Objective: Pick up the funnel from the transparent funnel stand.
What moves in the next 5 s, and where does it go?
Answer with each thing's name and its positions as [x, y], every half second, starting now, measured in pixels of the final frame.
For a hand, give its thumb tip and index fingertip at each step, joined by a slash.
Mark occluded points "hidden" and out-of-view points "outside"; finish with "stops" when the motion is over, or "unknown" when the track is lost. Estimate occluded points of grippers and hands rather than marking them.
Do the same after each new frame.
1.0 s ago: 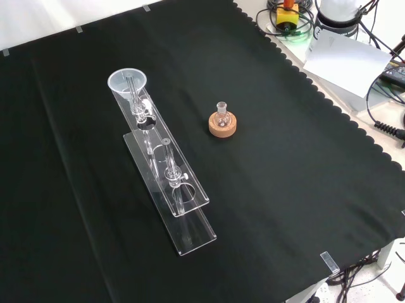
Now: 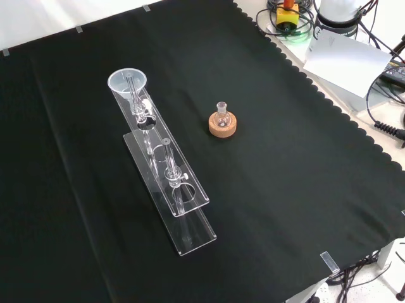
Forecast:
robot hand: outside outside [161, 15]/[116, 4] [159, 38]/[111, 31] [157, 71]/[105, 67] [160, 76]/[103, 73] [155, 80]/[99, 77] [155, 85]/[97, 84] [155, 86]/[96, 88] [155, 87]/[98, 90] [156, 87]/[103, 92]

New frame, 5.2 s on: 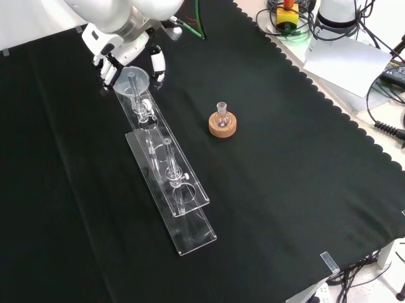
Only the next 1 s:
translucent plastic funnel: [131, 83] [131, 63] [132, 43]
robot hand: [156, 87]/[105, 93] [157, 69]/[104, 69] [157, 51]/[103, 46]

